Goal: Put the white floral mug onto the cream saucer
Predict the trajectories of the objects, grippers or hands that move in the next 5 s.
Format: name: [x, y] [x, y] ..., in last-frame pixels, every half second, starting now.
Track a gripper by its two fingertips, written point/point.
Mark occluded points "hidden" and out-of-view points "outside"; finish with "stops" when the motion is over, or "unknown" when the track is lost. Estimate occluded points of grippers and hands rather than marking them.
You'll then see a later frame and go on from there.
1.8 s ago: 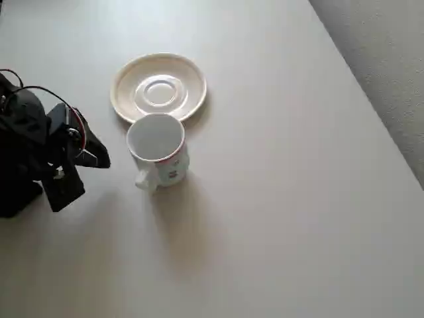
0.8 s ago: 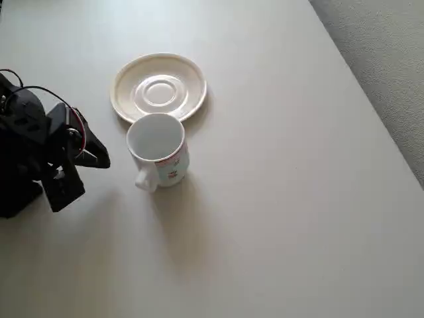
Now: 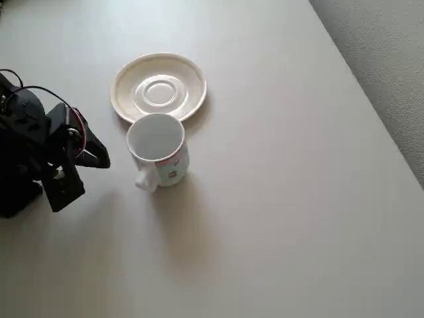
white floral mug: [158, 150] [158, 150] [158, 150] [161, 149] [150, 150] [143, 118] [139, 77] [144, 66] [152, 74] [155, 77] [152, 79]
black robot gripper: [109, 164]/[107, 167] [115, 152]/[110, 159] [140, 130]/[122, 142] [155, 150]/[133, 158] [138, 156]/[129, 162] [129, 125]/[124, 131] [125, 87]/[120, 93] [130, 77]/[125, 83] [138, 85]/[134, 91] [142, 88]/[137, 94] [140, 90]/[135, 97]

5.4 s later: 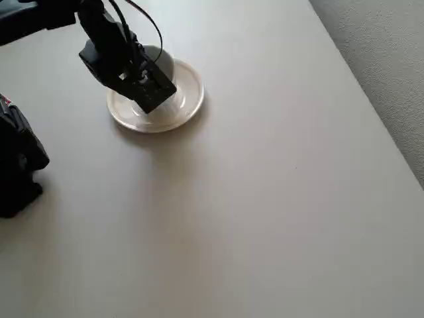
white floral mug: [150, 81] [146, 76] [142, 72] [145, 71] stops
black robot gripper: [139, 91]/[133, 99] [143, 84]/[131, 100] [146, 75]/[129, 96] [147, 58]/[133, 70] [132, 89]/[123, 96] [107, 151]/[104, 155] [108, 168]/[106, 171] stops

